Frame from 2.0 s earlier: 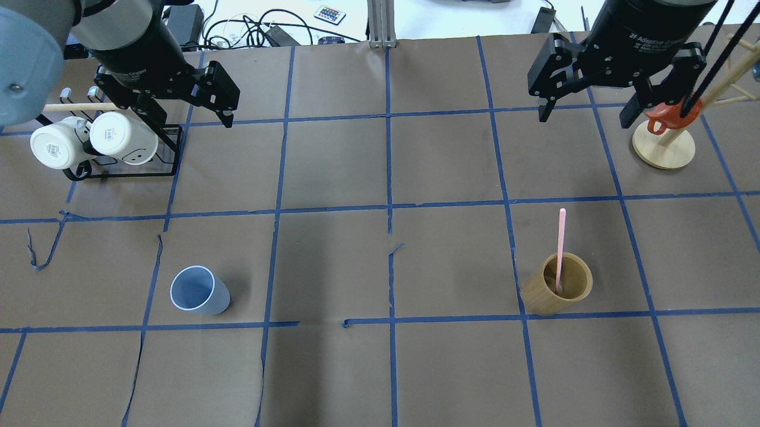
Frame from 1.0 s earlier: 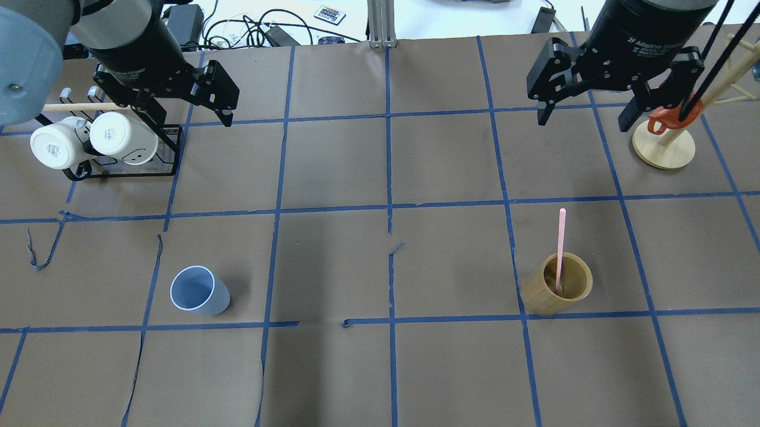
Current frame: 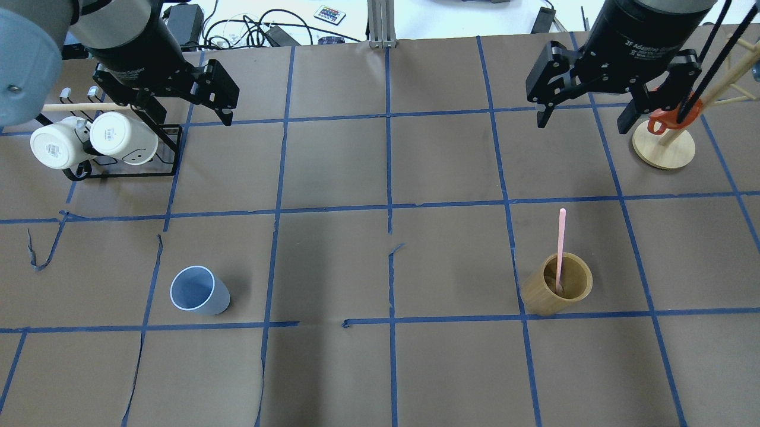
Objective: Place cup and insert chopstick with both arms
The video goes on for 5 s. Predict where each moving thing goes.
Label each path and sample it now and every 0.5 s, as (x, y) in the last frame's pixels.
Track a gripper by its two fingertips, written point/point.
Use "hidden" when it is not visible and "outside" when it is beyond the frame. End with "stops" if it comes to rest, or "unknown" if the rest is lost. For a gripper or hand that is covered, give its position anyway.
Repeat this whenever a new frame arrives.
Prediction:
light blue cup: (199, 291) (199, 291) (199, 291) (199, 291) (199, 291) (199, 291) (199, 291) (201, 290) (218, 279) (236, 268) (265, 254)
robot's left gripper: (165, 119)/(226, 120) (165, 121)/(226, 122) (147, 140)/(206, 146) (120, 207)/(173, 208) (137, 251)/(185, 251) (147, 267)/(191, 268) (148, 279)/(191, 281) (151, 290)/(191, 291) (170, 291)/(196, 290) (189, 285)/(191, 285) (243, 259)/(246, 259)
robot's right gripper: (543, 122)/(617, 128) (543, 126)/(617, 131) (547, 139)/(619, 143) (550, 153)/(616, 148) (537, 188)/(594, 183) (540, 213)/(582, 211) (547, 227)/(578, 226) (552, 224)/(570, 223) (552, 219)/(569, 218) (556, 220)/(566, 220) (561, 213)/(567, 213)

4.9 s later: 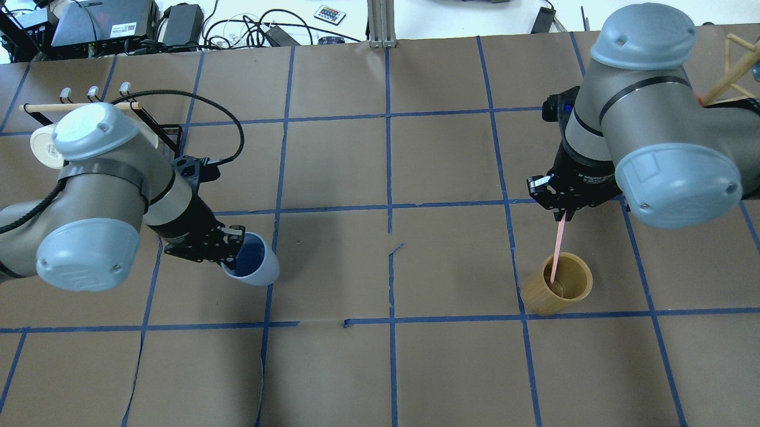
light blue cup: (251, 259) (322, 237) (361, 236) (378, 241) (382, 247) stops
pink chopstick: (557, 251) (568, 241) (579, 204) (576, 169) (555, 153) (527, 148) (502, 145) (467, 148) (415, 178) (387, 205) (382, 217)
robot's left gripper: (228, 264)/(230, 264) (306, 241)/(309, 240) (347, 239)/(350, 238) (357, 249)/(360, 248) (360, 254)/(362, 253) (357, 257)/(364, 254) (333, 234)/(371, 219) (240, 187)/(292, 179) (178, 153)/(235, 151) (170, 136)/(229, 135) (173, 134)/(232, 133)
robot's right gripper: (560, 215)/(565, 215) (570, 198)/(576, 197) (585, 157)/(591, 157) (590, 111)/(597, 110) (565, 95)/(572, 96) (530, 96)/(536, 97) (520, 99)/(526, 99) (479, 102)/(486, 103) (418, 140)/(424, 141) (387, 170)/(393, 171) (388, 180)/(394, 181)

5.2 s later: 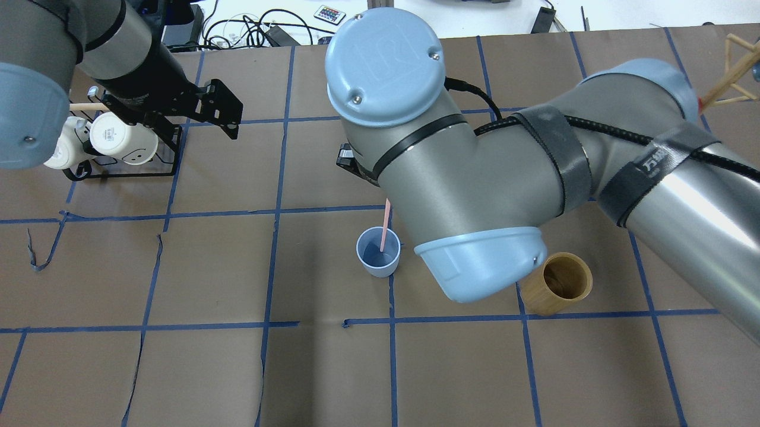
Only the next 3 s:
robot's left gripper: (174, 134)/(232, 133) (179, 135)/(238, 135) (181, 137)/(240, 137) (170, 147)/(232, 142) stops
robot's right gripper: (390, 182)/(396, 183) (375, 164)/(424, 175) (423, 133)/(488, 140) (499, 117)/(568, 116) (528, 130)/(597, 125) (549, 143)/(619, 137) (559, 158)/(630, 151)

